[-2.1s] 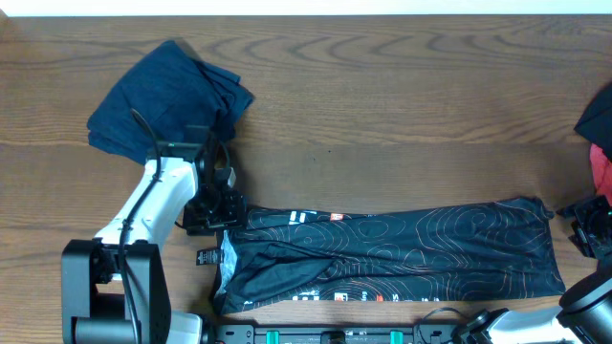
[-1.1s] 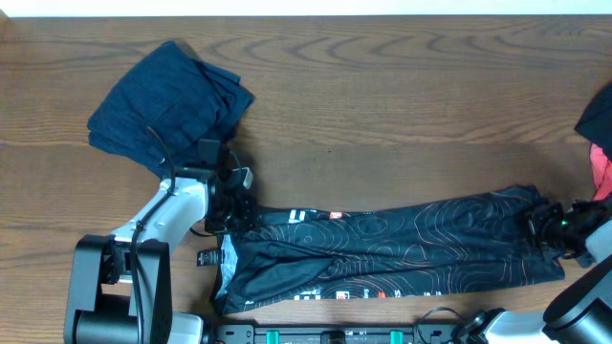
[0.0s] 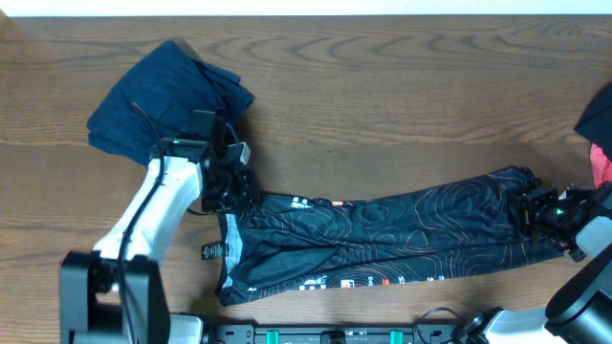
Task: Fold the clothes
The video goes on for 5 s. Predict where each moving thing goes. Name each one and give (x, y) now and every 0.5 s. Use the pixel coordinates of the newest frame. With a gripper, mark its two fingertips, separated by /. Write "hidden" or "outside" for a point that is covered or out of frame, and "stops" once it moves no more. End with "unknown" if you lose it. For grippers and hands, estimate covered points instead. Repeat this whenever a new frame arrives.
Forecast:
black patterned cycling jersey: (382, 239) (382, 239) (381, 229) (378, 212) (366, 210) stops
robot's left gripper: (247, 207)/(258, 204) (249, 222)/(261, 221) (266, 230)/(267, 230) (257, 182)/(258, 182) (236, 181)/(240, 180) (235, 182)/(240, 181) (231, 186)/(243, 185) (223, 172)/(257, 167) stops
robot's right gripper: (508, 193)/(509, 207) (550, 182)/(553, 199) (547, 186)/(551, 203) (556, 180)/(564, 199) (542, 190)/(554, 208) (522, 196)/(528, 203) (545, 181)/(565, 208) (524, 201)/(553, 221) (517, 215)/(538, 229) (512, 213)/(530, 224) (518, 225)/(521, 227)

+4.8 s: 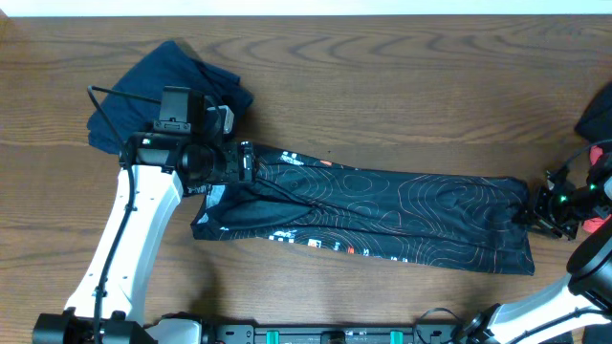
black patterned cycling jersey: (366, 210) (369, 211) (382, 210) (374, 209) (367, 208) (366, 208) (365, 208) (364, 208) (364, 208) (363, 208) (356, 208)
robot's right gripper: (514, 221)/(522, 227) (524, 228)/(524, 228) (551, 219)/(551, 219) (513, 209)/(513, 209) (474, 200)/(474, 200) (459, 205)/(459, 205) (452, 198)/(479, 207) (507, 213)/(528, 229) (502, 228)/(512, 237) (499, 220)/(499, 220) (454, 200)/(454, 200)

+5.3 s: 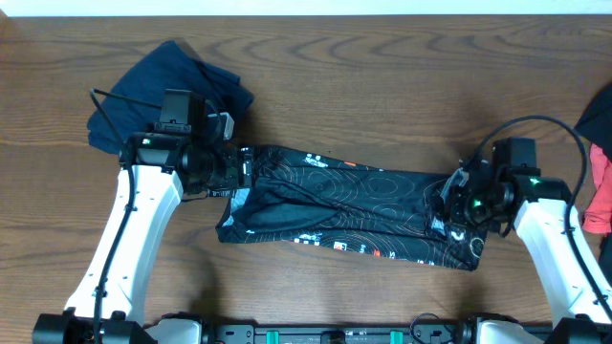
robot's left gripper: (218, 179)/(257, 174) (218, 179)/(257, 174) (218, 177)/(257, 173) (218, 177)/(257, 173) (218, 178)/(257, 173) (195, 180)/(238, 172) (179, 181)/(219, 165) stops
robot's right gripper: (443, 214)/(443, 214) (462, 229)/(463, 229) (451, 203)/(473, 212) (476, 184)/(492, 197) (459, 185)/(471, 194) (466, 170)/(484, 182) (464, 178)/(481, 189) (454, 187)/(455, 188) (450, 182)/(457, 186) (445, 186)/(445, 186) (413, 182)/(422, 186)

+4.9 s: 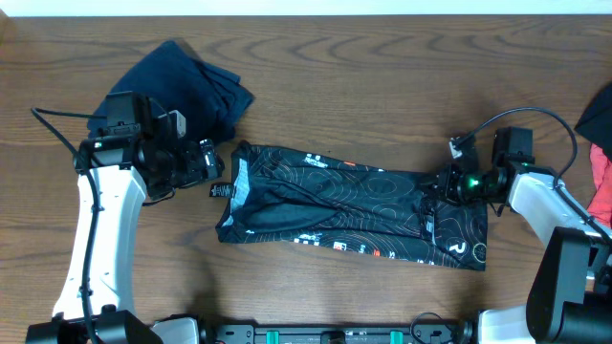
robot's right gripper: (416, 184)/(419, 186) (432, 190)/(440, 197) (429, 224)/(437, 227) (410, 227)/(420, 231) (421, 212)/(429, 218) (440, 180)/(453, 188) (443, 169)/(457, 179) (480, 166)/(500, 182) (471, 201)/(493, 217) (461, 210)/(474, 219) (465, 212)/(479, 224)

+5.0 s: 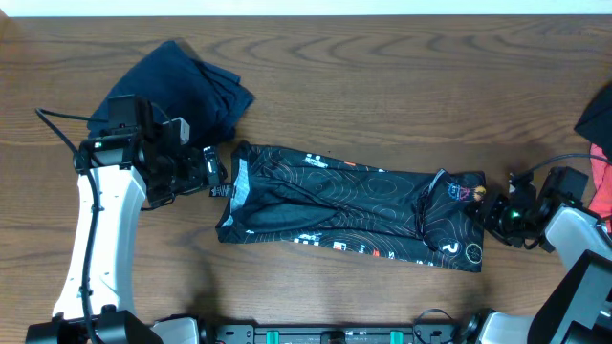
black patterned cycling jersey: (350, 207) (363, 209) (395, 214) (375, 212) (364, 210) (361, 209) stops
robot's left gripper: (183, 189)/(225, 174) (183, 189)/(225, 174) (183, 189)/(225, 174) (182, 187)/(225, 173) (182, 187)/(225, 173) (183, 188)/(225, 174) (183, 189)/(225, 175) (183, 191)/(226, 176) (187, 197)/(229, 181) (194, 206)/(235, 189) (233, 207)/(272, 204)
robot's right gripper: (466, 213)/(479, 223) (469, 225)/(469, 225) (514, 213)/(514, 213) (458, 207)/(458, 207) (412, 197)/(412, 198) (395, 196)/(412, 200) (398, 208)/(406, 209) (384, 243)/(392, 243) (405, 176)/(409, 177) (367, 182)/(368, 182) (403, 185)/(411, 188)

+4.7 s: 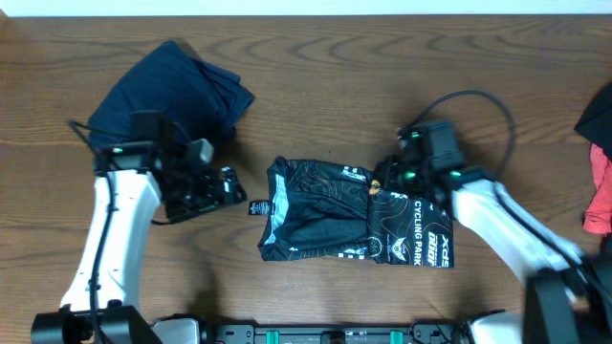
black patterned cycling jersey: (358, 213) (358, 213) (360, 213) (361, 216) (335, 222) (308, 227) (326, 234) (330, 236) (330, 236) (330, 236) (336, 231)
robot's left gripper: (206, 210)/(247, 198) (242, 213)/(280, 211) (281, 220)/(313, 217) (295, 218)/(306, 217) (257, 231)/(258, 231) (264, 190)/(265, 190) (340, 225)/(344, 227) (307, 224)/(335, 235) (286, 213)/(316, 224) (277, 208)/(308, 218) (275, 211)/(311, 220)
robot's right gripper: (375, 172)/(380, 173) (410, 205)/(418, 207) (417, 206)/(424, 208) (422, 206)/(429, 208) (443, 207)/(449, 209) (446, 206)/(452, 209) (445, 206)/(452, 209) (432, 206)/(446, 210) (382, 218)/(402, 217) (373, 221)/(390, 219) (382, 213)/(382, 213)

